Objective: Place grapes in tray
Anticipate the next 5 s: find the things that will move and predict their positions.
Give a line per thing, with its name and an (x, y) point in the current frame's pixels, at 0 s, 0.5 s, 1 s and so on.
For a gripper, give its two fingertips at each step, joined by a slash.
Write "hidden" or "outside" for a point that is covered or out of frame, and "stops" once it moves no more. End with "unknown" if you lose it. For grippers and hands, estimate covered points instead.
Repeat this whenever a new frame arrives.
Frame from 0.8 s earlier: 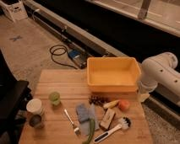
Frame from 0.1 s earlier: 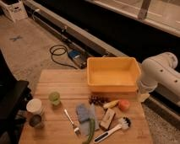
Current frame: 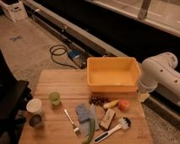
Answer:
robot's right gripper: (139, 103)/(135, 86) (139, 103)/(135, 86) (139, 103)/(135, 86) (140, 102)/(136, 86) (132, 99)/(127, 82) (116, 100)/(108, 84) (115, 101)/(108, 85) (105, 106)/(98, 91) (100, 104)/(93, 91) (97, 104)/(90, 92) (96, 105)/(89, 93)

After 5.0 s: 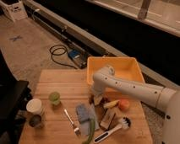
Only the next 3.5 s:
bunch of dark grapes: (99, 101) (99, 101) (100, 100) (106, 96) (112, 83) (111, 66) (107, 69) (105, 73)
robot's right gripper: (96, 105)/(89, 93) (97, 104)/(92, 95) (96, 100)/(96, 98) (103, 98)/(102, 97) (112, 84)/(112, 83) (110, 65)/(110, 64) (107, 72)/(105, 63) (107, 80)/(103, 65)

